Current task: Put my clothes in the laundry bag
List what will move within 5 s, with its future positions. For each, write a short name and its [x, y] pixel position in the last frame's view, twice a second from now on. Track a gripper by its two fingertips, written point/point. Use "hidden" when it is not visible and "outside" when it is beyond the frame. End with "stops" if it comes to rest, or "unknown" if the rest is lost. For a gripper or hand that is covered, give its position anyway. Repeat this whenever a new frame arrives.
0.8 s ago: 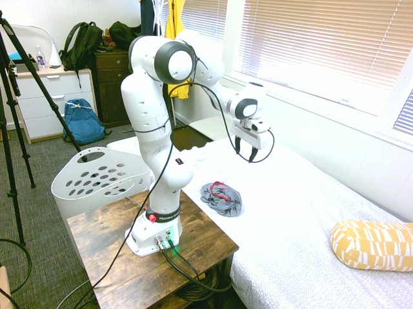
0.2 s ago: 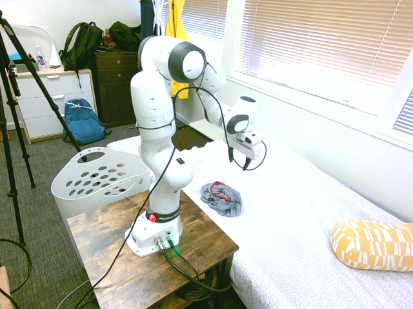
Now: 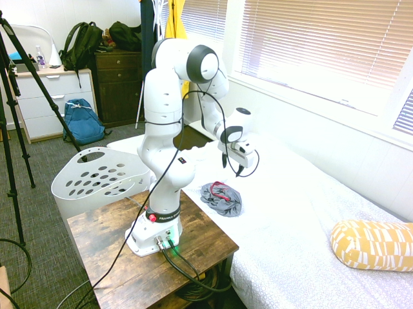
grey garment with red trim: [221, 199] [221, 199] [221, 199] [221, 200] [221, 200] [222, 199] [223, 178] [224, 152] [187, 131] [129, 141] [114, 157]
gripper: [236, 175]/[225, 167] [226, 194]/[216, 185] [228, 204]/[219, 196] [228, 204]/[220, 197] [226, 202]/[221, 198] [226, 199]/[225, 198] [237, 166]/[237, 166] [229, 125]/[229, 125] [184, 105]/[183, 105] [124, 108]/[123, 108] [109, 125]/[109, 125]

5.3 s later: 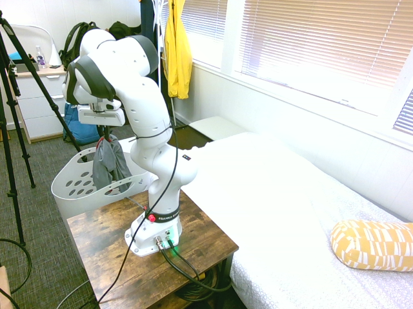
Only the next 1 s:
gripper: [106, 143]/[106, 143] [110, 145]/[103, 144] [159, 121]/[148, 118]

